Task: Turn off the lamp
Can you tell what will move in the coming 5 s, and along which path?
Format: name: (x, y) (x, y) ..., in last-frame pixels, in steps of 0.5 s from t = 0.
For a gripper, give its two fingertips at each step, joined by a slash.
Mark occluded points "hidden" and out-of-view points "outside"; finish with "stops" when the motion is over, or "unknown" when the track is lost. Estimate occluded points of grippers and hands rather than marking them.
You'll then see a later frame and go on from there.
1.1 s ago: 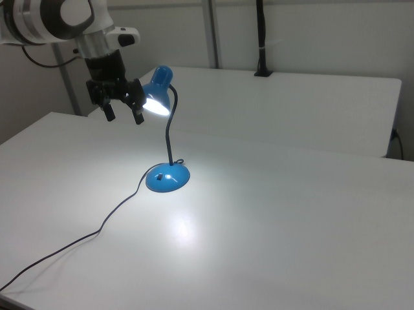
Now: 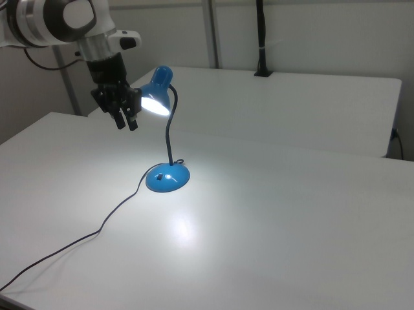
gripper: (135, 129)/(123, 127) (130, 129)/(129, 129) (130, 130)/(130, 130) (138, 141)/(138, 141) (145, 163)/(145, 163) (154, 171)/(154, 171) (155, 176)/(155, 176) (158, 177)/(158, 177) (159, 178)/(159, 178) (159, 180)/(159, 180) (155, 189)/(155, 189)

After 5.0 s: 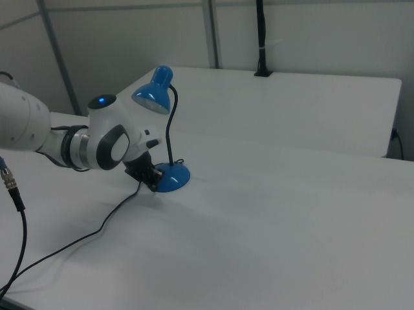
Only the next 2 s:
gripper: (156, 190)/(156, 190) (139, 171)/(139, 171) (129, 143)/(125, 143) (130, 126)/(110, 124) (138, 118)/(113, 116)

